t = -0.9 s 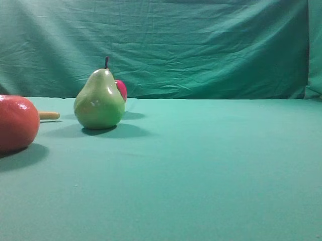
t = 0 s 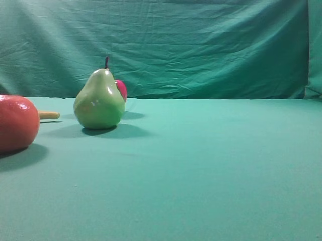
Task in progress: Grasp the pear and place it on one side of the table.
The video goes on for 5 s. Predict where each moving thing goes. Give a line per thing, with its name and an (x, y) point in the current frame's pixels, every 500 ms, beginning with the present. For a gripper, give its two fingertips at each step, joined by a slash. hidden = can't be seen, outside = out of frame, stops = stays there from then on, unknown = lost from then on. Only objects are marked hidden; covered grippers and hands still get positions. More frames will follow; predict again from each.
green pear: (100, 100) (100, 100) (100, 100) (100, 100) (100, 100) (100, 100) (101, 100) (107, 80) (201, 81) (315, 88) (321, 106)
black robot gripper: outside outside outside outside outside (102, 55)/(152, 57) (83, 97)/(132, 92) (85, 89)/(130, 83) (185, 87)/(214, 82) (307, 91)/(318, 86) (312, 111)/(321, 105)

